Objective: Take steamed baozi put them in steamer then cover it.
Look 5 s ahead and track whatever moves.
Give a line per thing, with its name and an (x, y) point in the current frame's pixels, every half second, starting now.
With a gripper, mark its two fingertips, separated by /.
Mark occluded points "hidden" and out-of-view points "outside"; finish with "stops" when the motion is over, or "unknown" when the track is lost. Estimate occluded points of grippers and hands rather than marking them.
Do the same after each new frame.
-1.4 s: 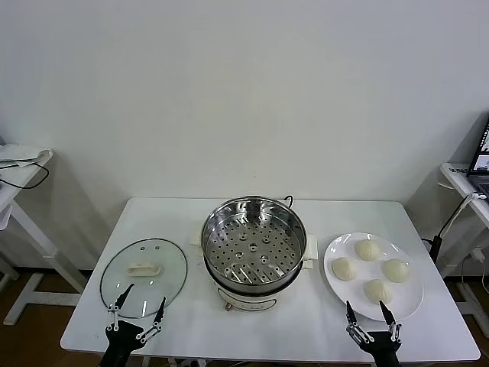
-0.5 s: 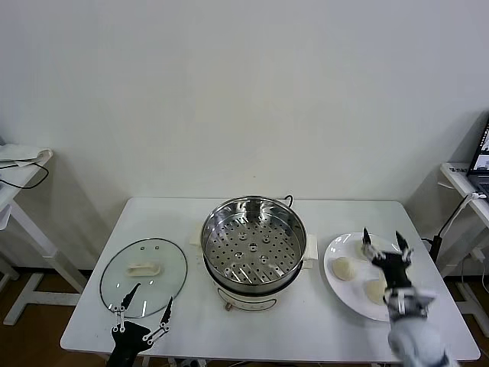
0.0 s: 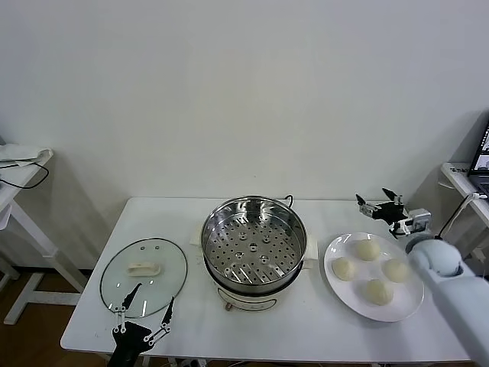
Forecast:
white baozi: (368, 249) (368, 249) (368, 249) (365, 245) (350, 227) (336, 208) (311, 201) (270, 212) (259, 217) (256, 221) (253, 224)
robot's left gripper: (138, 284)/(173, 298) (134, 286)/(169, 299) (130, 290)/(165, 302) (128, 290)/(163, 301) (126, 289)/(162, 300) (127, 284)/(162, 296) (126, 282)/(162, 294) (126, 280)/(163, 292) (124, 279)/(161, 290) (123, 277)/(160, 287) (127, 276)/(164, 288)
robot's right gripper: (376, 190)/(353, 200) (360, 220)/(358, 244) (371, 234)/(377, 259) (370, 236)/(377, 260) (369, 239)/(375, 258) (351, 207)/(361, 225) (287, 185)/(307, 197) (255, 209)/(279, 214) (247, 221)/(270, 223) (244, 216)/(272, 220) (300, 190)/(322, 210)

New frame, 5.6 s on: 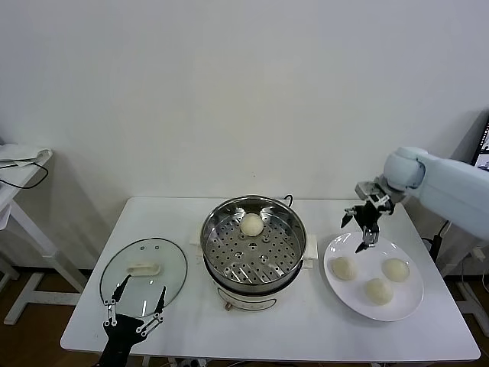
white baozi: (345, 268) (345, 268) (345, 268) (345, 262) (328, 228) (283, 218) (246, 231) (228, 244) stops
robot's right gripper: (348, 231)/(361, 256) (347, 250)/(357, 275) (344, 255)/(352, 279) (345, 253)/(351, 272) (332, 211)/(342, 231) (273, 209)/(284, 228) (238, 227)/(248, 247) (227, 234)/(236, 255) (235, 221)/(248, 247) (319, 208)/(335, 234) (365, 245)/(380, 271)

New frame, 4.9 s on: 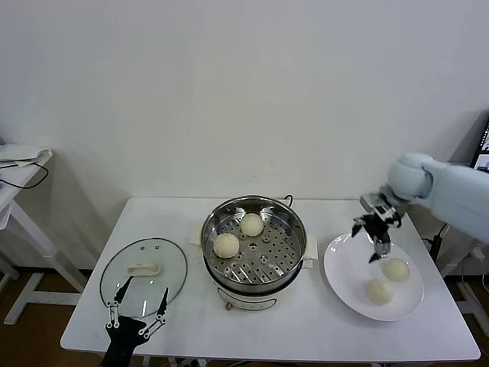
white baozi: (378, 291) (378, 291) (378, 291) (379, 292) (366, 266) (312, 233) (276, 236) (264, 258) (259, 267) stops
robot's right gripper: (361, 239)/(376, 265) (373, 267)/(388, 293) (374, 276)/(389, 303) (376, 283)/(389, 308) (367, 262)/(378, 282) (293, 212)/(315, 227) (257, 245)/(283, 247) (252, 266)/(278, 263) (246, 268)/(277, 264) (264, 234)/(296, 241) (363, 210)/(383, 235)

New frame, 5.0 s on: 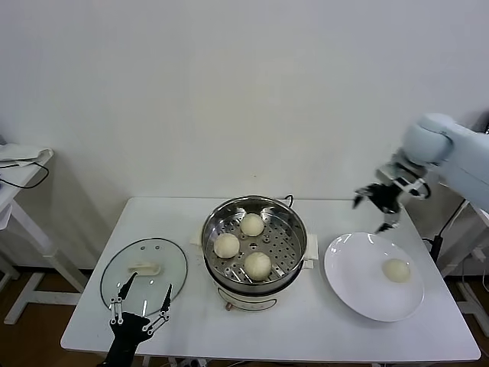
white baozi: (396, 270) (396, 270) (396, 270) (394, 266) (377, 244) (330, 212) (307, 223) (283, 234) (282, 242) stops
robot's left gripper: (134, 274)/(171, 286) (130, 276)/(167, 288) (129, 277)/(166, 289) (127, 277)/(164, 288) (131, 274)/(167, 286) (133, 270)/(169, 282) (131, 269)/(168, 281) (129, 268)/(166, 280) (128, 268)/(165, 279) (124, 264)/(162, 276) (121, 249)/(154, 264)
robot's right gripper: (363, 210)/(383, 235) (398, 238)/(409, 264) (397, 255)/(405, 281) (395, 262)/(400, 280) (378, 234)/(385, 252) (318, 202)/(328, 220) (287, 215)/(297, 232) (282, 226)/(292, 243) (277, 226)/(291, 249) (276, 208)/(289, 234) (293, 149)/(280, 177)

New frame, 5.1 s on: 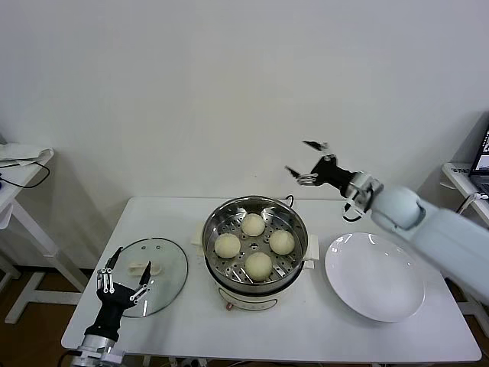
glass lid with white handle: (144, 278) (144, 278) (144, 278) (144, 278) (144, 278) (144, 278) (144, 278) (142, 267) (136, 242) (149, 221) (224, 223)
robot's left gripper: (121, 248)/(152, 263) (125, 256)/(141, 274) (135, 260)/(142, 277) (139, 258)/(144, 275) (141, 251)/(146, 267) (144, 244)/(148, 260) (144, 246)/(146, 256) (144, 251)/(145, 253) (120, 232)/(122, 234) (133, 186)/(136, 189) (214, 186)/(216, 190)
robot's right gripper: (309, 142)/(290, 166) (375, 184)/(346, 190) (390, 219)/(361, 220) (392, 232)/(362, 231) (391, 237)/(362, 236) (393, 239)/(363, 238) (393, 237)/(363, 235) (391, 236)/(361, 235) (387, 235)/(357, 235) (392, 234)/(361, 233) (398, 233)/(367, 231)

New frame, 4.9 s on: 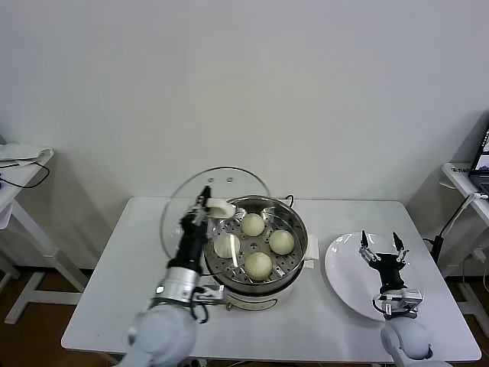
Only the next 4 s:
glass lid with white handle: (216, 221) (254, 230) (254, 235) (254, 238) stops
robot's left gripper: (200, 185)/(202, 189) (248, 195)/(249, 199) (257, 200)/(257, 203) (255, 205)/(255, 209) (252, 206)/(252, 210) (252, 203)/(251, 217) (240, 207)/(244, 231) (184, 200)/(208, 222) (135, 214)/(169, 224)
robot's right gripper: (397, 234)/(367, 232) (400, 236)/(369, 233) (399, 237)/(369, 234) (399, 237)/(369, 234) (398, 238)/(368, 234) (397, 238)/(367, 235) (397, 237)/(367, 234) (395, 241)/(365, 239) (393, 246)/(363, 244)

